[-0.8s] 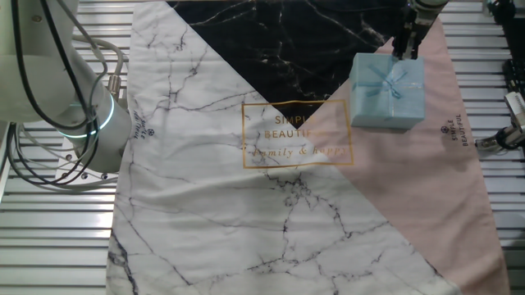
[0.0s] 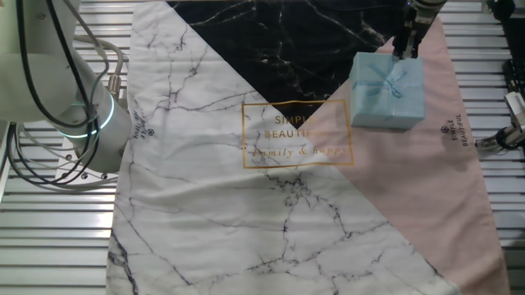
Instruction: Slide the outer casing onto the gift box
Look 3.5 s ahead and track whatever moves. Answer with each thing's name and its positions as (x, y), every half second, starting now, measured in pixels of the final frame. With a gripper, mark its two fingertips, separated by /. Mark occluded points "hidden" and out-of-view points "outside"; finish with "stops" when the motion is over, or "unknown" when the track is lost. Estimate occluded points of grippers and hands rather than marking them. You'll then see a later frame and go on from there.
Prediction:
black robot gripper: (397, 58)/(408, 59) (396, 60)/(406, 61) (394, 63)/(405, 63) (397, 62)/(411, 63) (403, 75)/(420, 76) (411, 81)/(431, 81) stops

